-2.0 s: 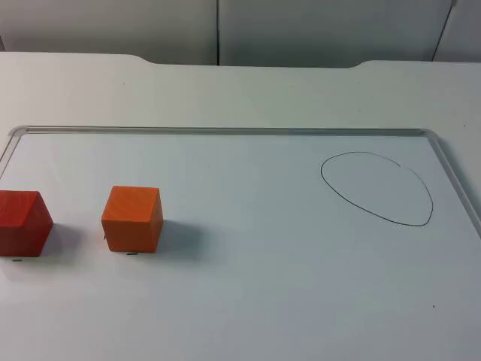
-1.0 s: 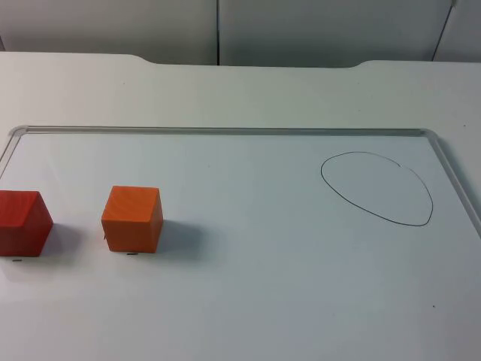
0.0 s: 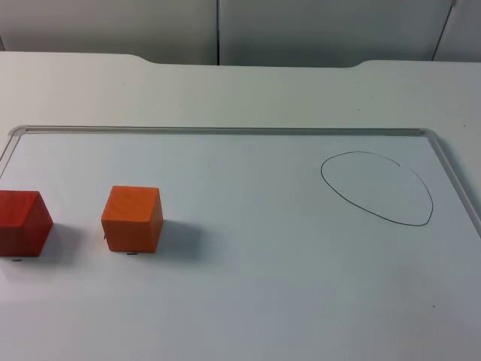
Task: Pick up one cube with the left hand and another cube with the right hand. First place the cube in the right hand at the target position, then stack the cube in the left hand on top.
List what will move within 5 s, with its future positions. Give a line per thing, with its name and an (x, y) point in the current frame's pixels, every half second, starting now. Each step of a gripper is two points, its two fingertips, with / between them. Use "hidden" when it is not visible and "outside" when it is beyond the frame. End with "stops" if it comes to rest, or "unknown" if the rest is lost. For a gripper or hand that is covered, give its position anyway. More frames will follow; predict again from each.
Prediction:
right gripper: outside outside (151, 187)/(162, 143) (137, 229)/(149, 181) (127, 258)/(140, 207) (128, 258)/(139, 213) (130, 250)/(139, 215) (128, 250)/(138, 215) outside outside outside

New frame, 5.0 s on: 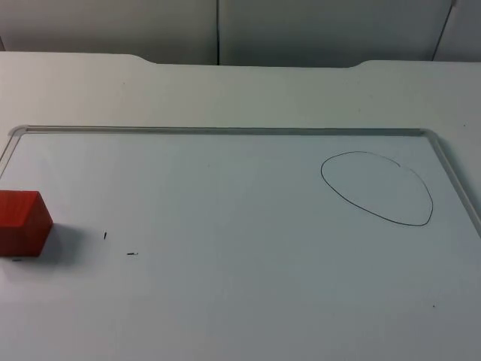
left gripper: outside outside outside outside outside (44, 176)/(0, 174) (53, 206)/(0, 204) (61, 227)/(0, 225) (56, 232)/(0, 230) (42, 237)/(0, 234) (35, 236)/(0, 234)

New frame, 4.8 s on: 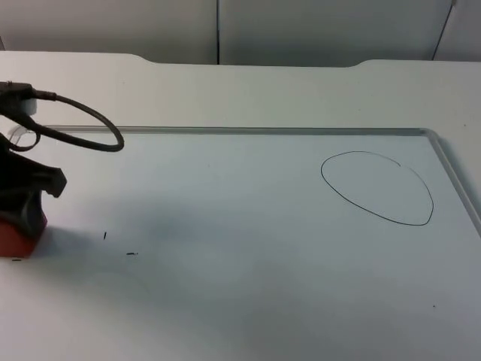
orange cube: hidden hidden hidden hidden (463, 70) (398, 156) (388, 178) stops
right gripper: outside outside outside outside (446, 79)/(479, 80) (376, 165)/(417, 161) (368, 188)/(407, 183) (369, 123)/(428, 117) (370, 58)/(448, 52) (371, 19)/(460, 13) outside

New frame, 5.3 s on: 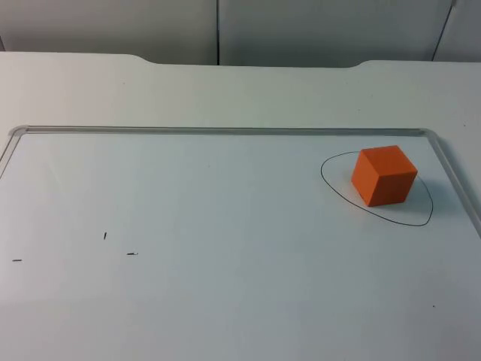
red cube: hidden hidden hidden (238, 1) (343, 61) (374, 95) (387, 91) (385, 105) (397, 112) (413, 116) (413, 115)
left gripper: outside outside outside (263, 5)/(213, 0) (368, 77)/(331, 64) (398, 111)/(362, 98) (411, 107)/(376, 94) (408, 122)/(373, 109) (421, 132)/(388, 114) (438, 140)/(407, 117) (431, 138)/(406, 113)

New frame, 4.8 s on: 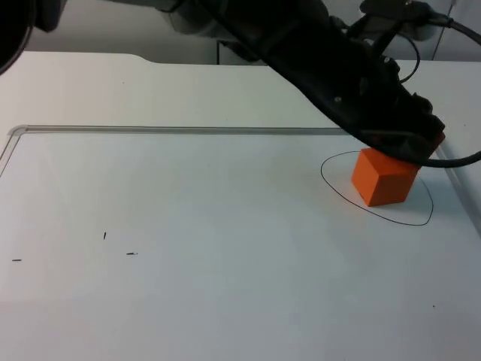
red cube: (407, 132) (426, 83) (421, 102) (408, 126) (405, 132) (404, 136) (401, 139) (396, 142) (392, 144) stops
left gripper: (425, 154)/(400, 130) (443, 105)/(418, 80) (438, 124)/(415, 95) (426, 146)/(403, 116) (422, 151)/(399, 121) (420, 154)/(398, 124) (418, 156)/(396, 126) (419, 158)/(391, 123) (422, 156)/(389, 116) (439, 117)/(408, 83) (476, 27)/(443, 2)

